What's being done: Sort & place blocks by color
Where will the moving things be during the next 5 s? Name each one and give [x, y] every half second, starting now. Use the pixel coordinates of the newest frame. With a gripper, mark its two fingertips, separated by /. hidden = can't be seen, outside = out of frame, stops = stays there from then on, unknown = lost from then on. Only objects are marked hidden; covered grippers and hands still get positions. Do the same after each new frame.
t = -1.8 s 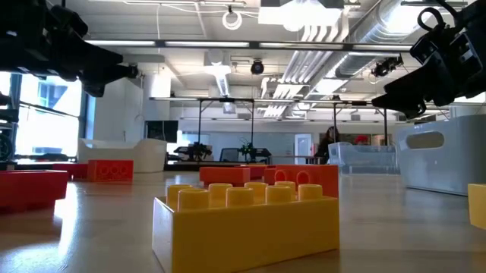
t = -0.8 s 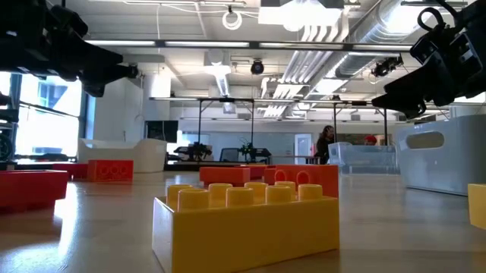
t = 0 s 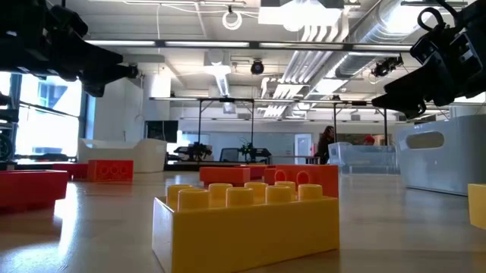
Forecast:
robot's right gripper: [384, 91]/[373, 103] [384, 91]/[373, 103] [384, 91]/[373, 103] [384, 91]/[373, 103] [383, 89]/[374, 105] [372, 46]/[365, 68] [358, 10]/[355, 30] [322, 22]/[323, 35] [300, 43]/[296, 52] [291, 94]/[282, 94] [297, 137]/[280, 132]

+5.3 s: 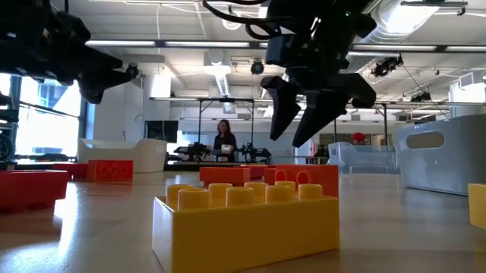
orange toy brick: [289, 177] [289, 177] [289, 177] [288, 177] [286, 154] [332, 132] [363, 100] [418, 106] [433, 140] hidden hidden
robot's left gripper: [131, 78]/[123, 67] [131, 79]/[123, 67] [131, 80]/[123, 68] [131, 80]/[123, 68] [131, 80]/[123, 69] [131, 81]/[124, 69] [131, 81]/[124, 69] [131, 81]/[124, 69] [131, 81]/[124, 69] [131, 81]/[124, 69] [133, 61]/[125, 48]
robot's right gripper: [294, 146]/[274, 140] [292, 158]/[268, 150] [293, 185]/[268, 173] [289, 183]/[280, 179] [284, 158]/[278, 152] [335, 140]/[329, 134] [352, 85]/[350, 80] [409, 111]/[409, 108] [457, 151]/[456, 150] [462, 166]/[462, 166] [439, 137]/[441, 138]

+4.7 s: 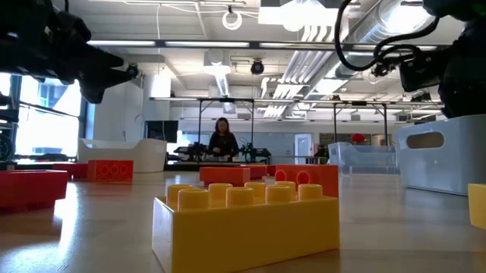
red toy brick: [75, 171] [75, 171] [75, 171] [75, 171] [75, 171] [75, 171] [75, 171] [75, 171] [80, 170] [86, 169] [100, 153]
robot's left gripper: [132, 75]/[124, 63] [132, 55]/[124, 41] [142, 56]/[139, 44] [129, 85]/[123, 82] [103, 123]/[90, 122] [94, 147]/[80, 147] [91, 158]/[77, 161] [90, 165]/[78, 169] [97, 169]/[88, 173] [89, 173]/[82, 176] [119, 152]/[114, 154]
robot's right gripper: [454, 159]/[455, 160] [426, 120]/[428, 121] [408, 113]/[410, 113] [403, 113]/[405, 113] [403, 113]/[405, 113] [403, 113]/[405, 113] [402, 113]/[404, 112] [401, 112]/[404, 112] [401, 112]/[403, 112] [398, 111]/[401, 112] [388, 105]/[392, 109]

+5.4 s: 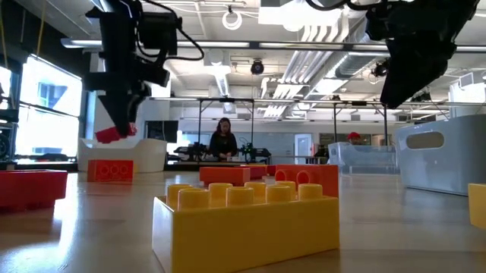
red toy brick: [116, 133] [145, 108] [143, 105] [133, 125] [131, 136] [131, 144] hidden hidden hidden hidden hidden
robot's left gripper: [132, 131]/[128, 132] [158, 103]/[157, 105] [152, 100]/[154, 103] [138, 123]/[142, 125] [139, 140]/[143, 141] [134, 146]/[140, 148] [128, 143]/[137, 147] [138, 127]/[147, 127] [145, 123]/[153, 125] stops
robot's right gripper: [382, 103]/[389, 108] [332, 88]/[339, 92] [287, 61]/[296, 67] [270, 67]/[275, 78] [286, 60]/[277, 85] [350, 24]/[327, 68] [386, 23]/[360, 71] outside/[363, 28] [425, 24]/[397, 70] [473, 81]/[425, 118] outside/[453, 169]

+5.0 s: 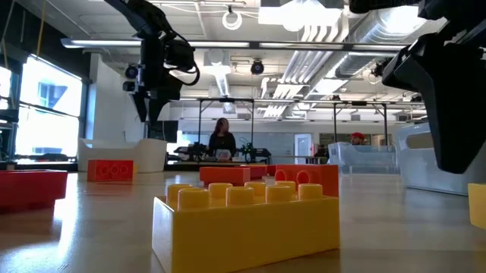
yellow toy brick: [482, 206] [482, 206] [478, 206] [398, 164] [333, 121] [329, 111] [342, 111] [353, 116] [358, 140] [359, 145] [361, 151]
robot's left gripper: [143, 121]/[152, 124] [143, 121]/[152, 124] [144, 121]/[152, 124] [144, 121]/[152, 124] [150, 121]/[159, 124] [159, 120]/[168, 123] [166, 118]/[176, 121] [172, 118]/[182, 120] [176, 120]/[184, 121] [173, 130]/[178, 128] [158, 128]/[159, 126]
robot's right gripper: outside/[453, 169] outside outside [398, 177]/[388, 173] [325, 123]/[324, 119] [328, 119]/[328, 114] [337, 112]/[339, 107] [351, 122]/[355, 119] [355, 147]/[360, 146] [358, 153]/[366, 152] [358, 153]/[365, 152]

